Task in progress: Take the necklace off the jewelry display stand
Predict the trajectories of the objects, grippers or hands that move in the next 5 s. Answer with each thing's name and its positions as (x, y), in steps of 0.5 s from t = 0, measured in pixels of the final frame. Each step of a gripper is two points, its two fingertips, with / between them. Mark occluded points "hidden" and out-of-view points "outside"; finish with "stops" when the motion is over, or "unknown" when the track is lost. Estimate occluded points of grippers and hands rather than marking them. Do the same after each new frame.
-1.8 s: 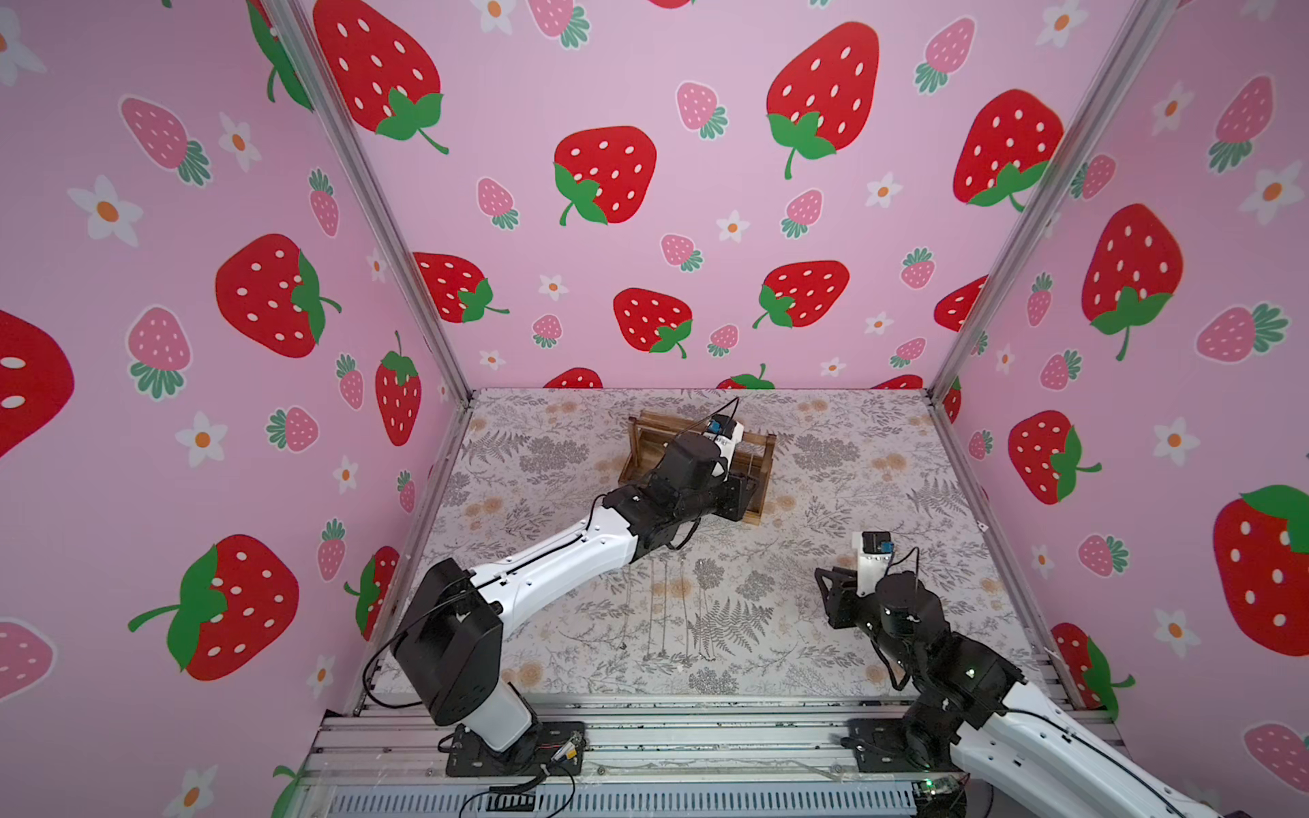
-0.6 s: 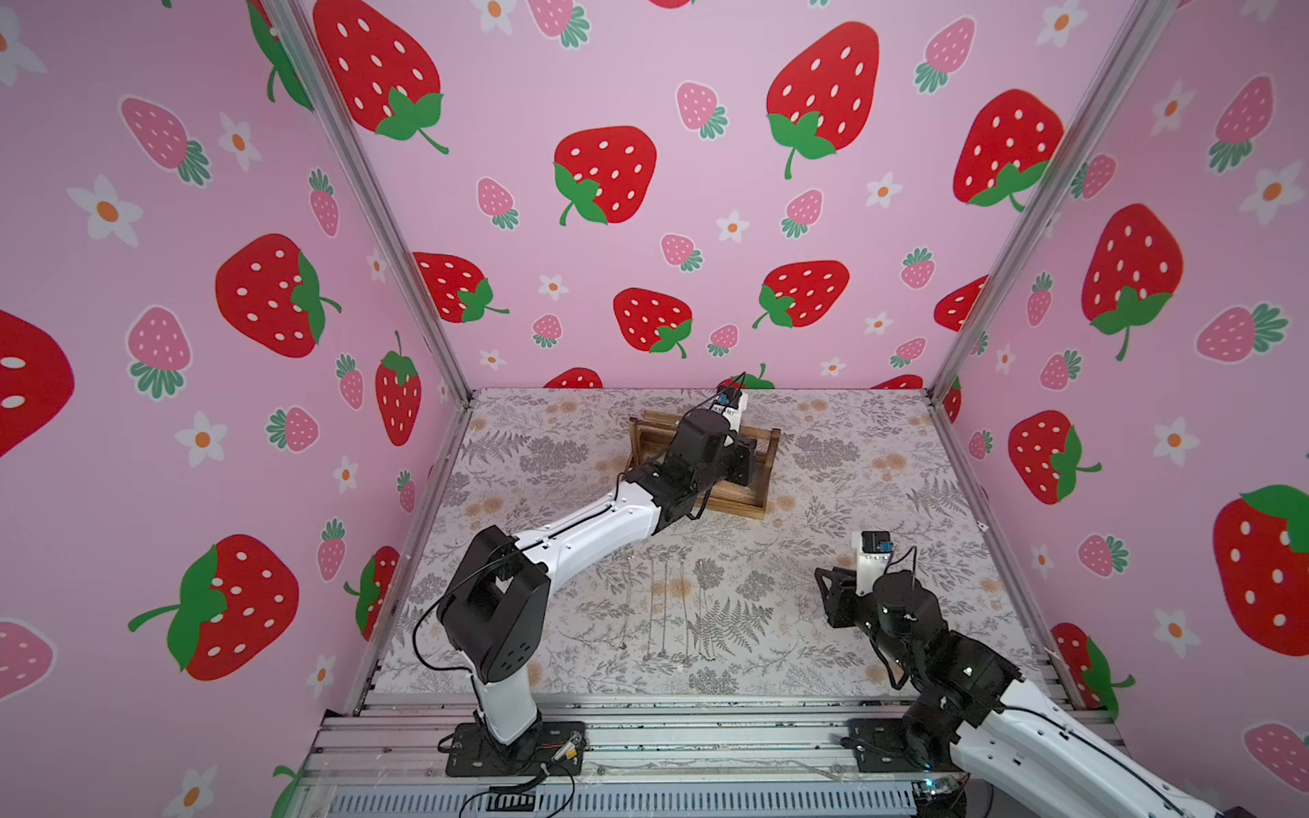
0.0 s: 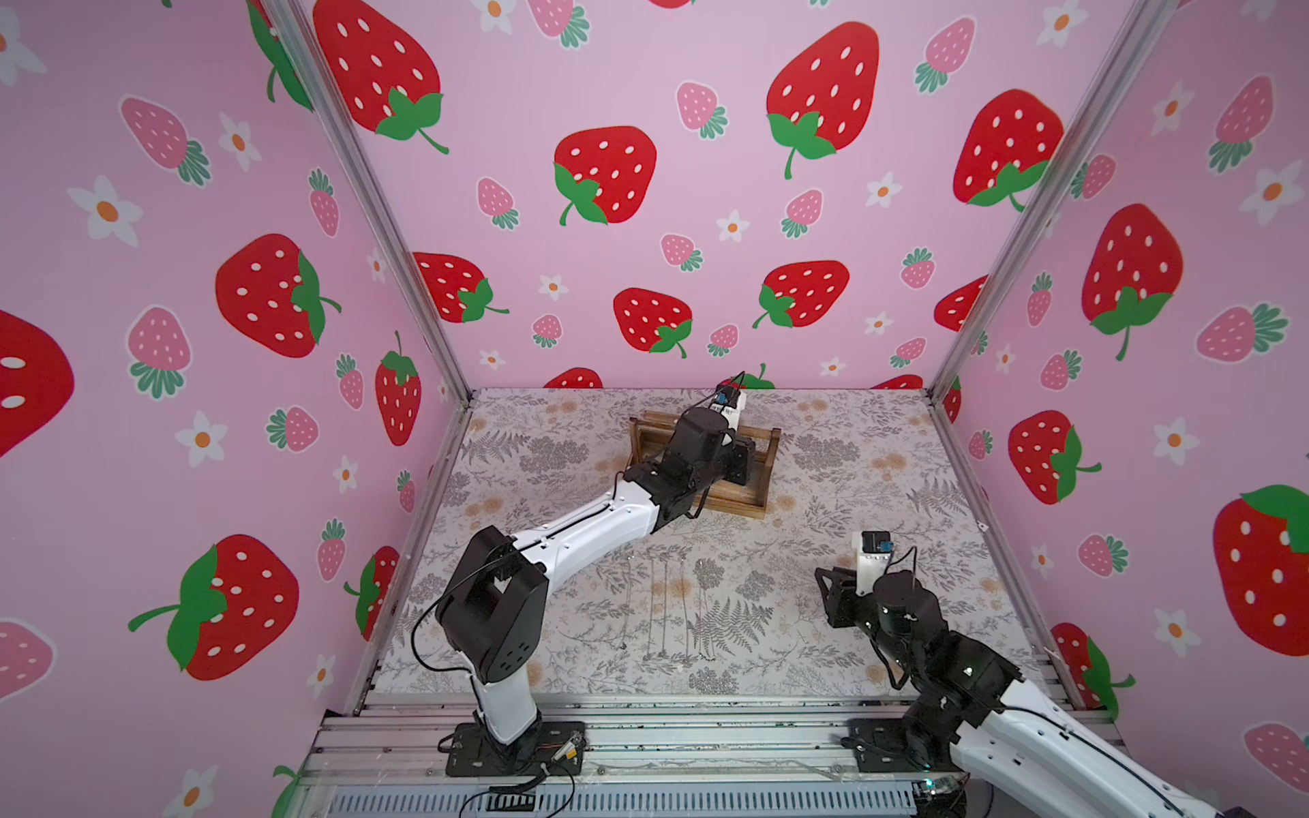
thin chain necklace: hidden hidden hidden hidden (755, 571) (764, 577) (772, 583) (773, 583) (772, 588) (763, 603) (748, 622)
robot's left gripper: (750, 441)/(750, 441) (700, 418)/(701, 419) (636, 408)/(637, 408) (659, 448)/(660, 448) (735, 528)/(736, 528) (777, 559)/(778, 560) (783, 560)/(784, 560) (784, 561)/(785, 561) (786, 559)/(786, 560) (745, 540)/(761, 553) (715, 549)/(731, 560)
robot's right gripper: (816, 572)/(832, 571) (812, 574)/(827, 573) (773, 578)/(785, 571) (772, 578)/(782, 567) (762, 588)/(770, 573) (771, 574)/(779, 558) (776, 571)/(780, 562) (774, 572)/(777, 567) (780, 567)/(780, 566) (773, 582)/(774, 582) (752, 608)/(752, 607)

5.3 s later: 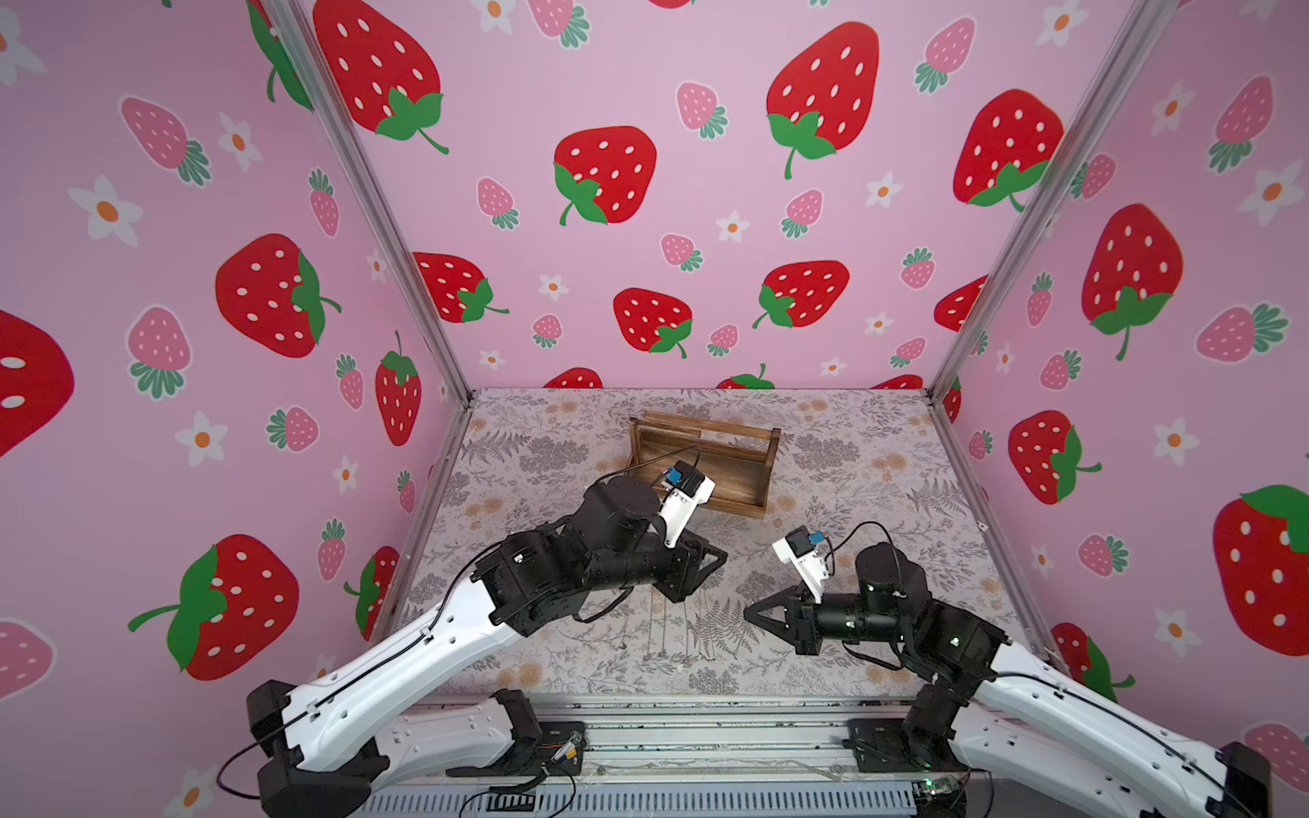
robot's right gripper: (745, 616)/(745, 616) (740, 623)/(740, 623) (742, 615)/(742, 615) (745, 603)/(746, 603) (742, 586)/(742, 586) (740, 575)/(740, 575) (731, 568)/(731, 568) (725, 563)/(725, 563) stops

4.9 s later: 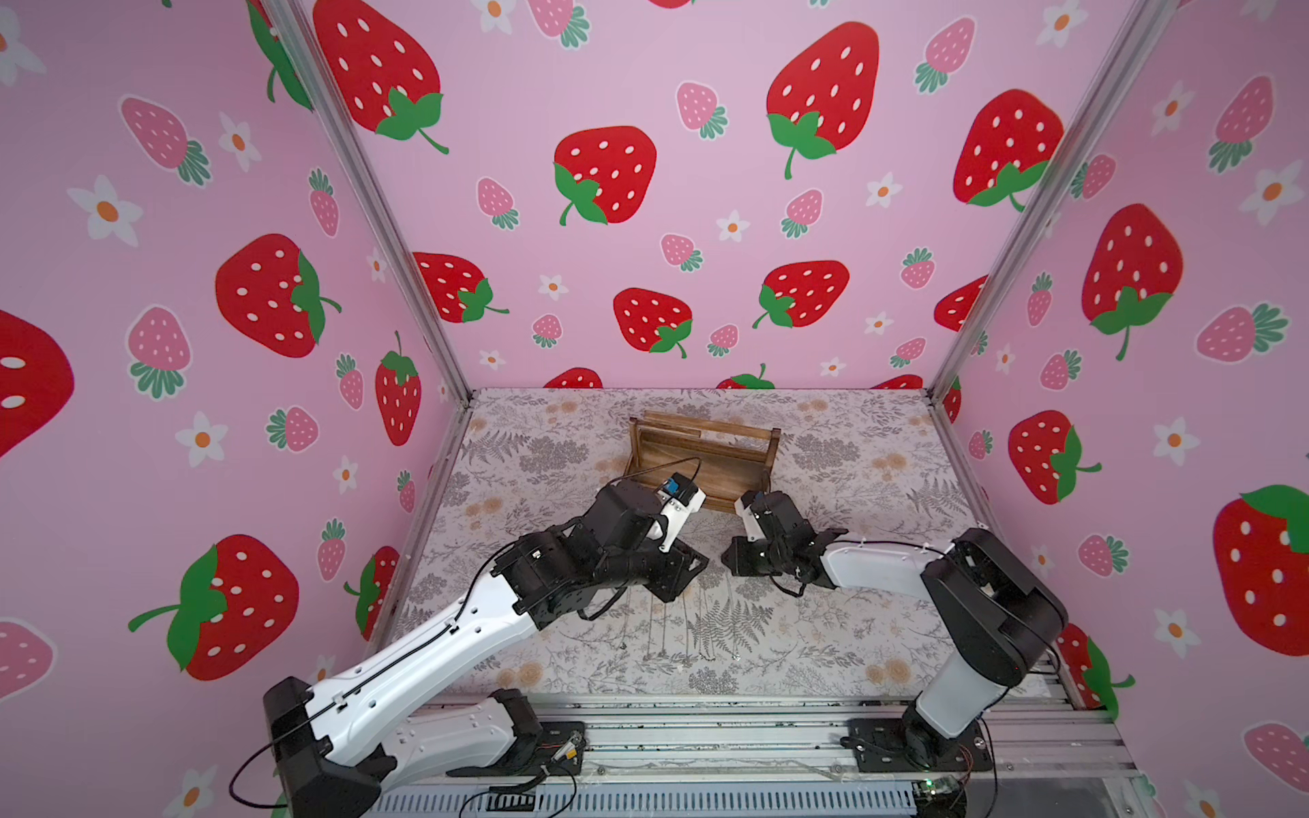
robot's left gripper: (689, 551)/(706, 563) (687, 550)/(704, 562) (686, 559)/(691, 562) (680, 578)/(680, 579) (670, 580)/(677, 585) (662, 577)/(673, 584) (620, 538)/(670, 552) (515, 526)/(568, 510) (486, 528)/(539, 506) (508, 518)/(559, 511) (503, 516)/(551, 507)
robot's right gripper: (721, 558)/(726, 558) (718, 557)/(731, 558) (784, 550)/(785, 551) (757, 534)/(757, 535) (760, 519)/(760, 519) (765, 510)/(765, 511) (822, 477)/(851, 494) (867, 526)/(924, 535) (869, 513)/(922, 523) (857, 488)/(907, 492) (850, 496)/(899, 498)

